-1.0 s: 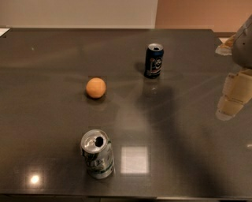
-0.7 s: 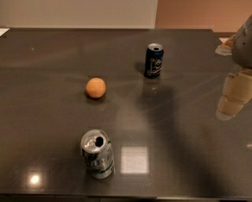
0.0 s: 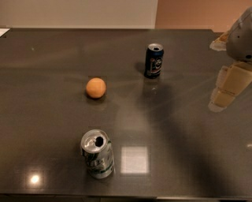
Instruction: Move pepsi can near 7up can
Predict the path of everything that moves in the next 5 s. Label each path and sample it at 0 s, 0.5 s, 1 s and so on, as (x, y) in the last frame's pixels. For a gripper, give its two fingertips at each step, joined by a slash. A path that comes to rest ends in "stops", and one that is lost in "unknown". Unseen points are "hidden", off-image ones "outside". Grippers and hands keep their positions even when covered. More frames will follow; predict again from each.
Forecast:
robot gripper: (215, 108)/(211, 47) (203, 100)/(201, 43) (189, 90)/(189, 39) (177, 80)/(180, 36) (170, 72)/(174, 35) (163, 71)/(169, 38) (158, 69)/(166, 39) (154, 67)/(163, 40) (151, 65)/(159, 41) (151, 61)/(156, 48) (152, 60)/(156, 47)

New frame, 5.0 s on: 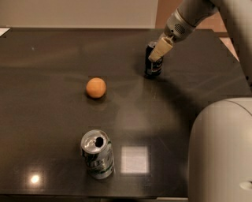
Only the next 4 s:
blue Pepsi can: (154, 59) (154, 64) (150, 78) (144, 98) (138, 117) (134, 125) (131, 134) (128, 139) (127, 138)
robot gripper: (152, 60)/(156, 47) (153, 66)/(155, 51) (150, 82)/(150, 63) (146, 103)/(141, 79) (141, 125)/(133, 96) (138, 134)/(128, 105) (135, 143)/(123, 113) (133, 149)/(120, 119) (132, 149)/(118, 117)

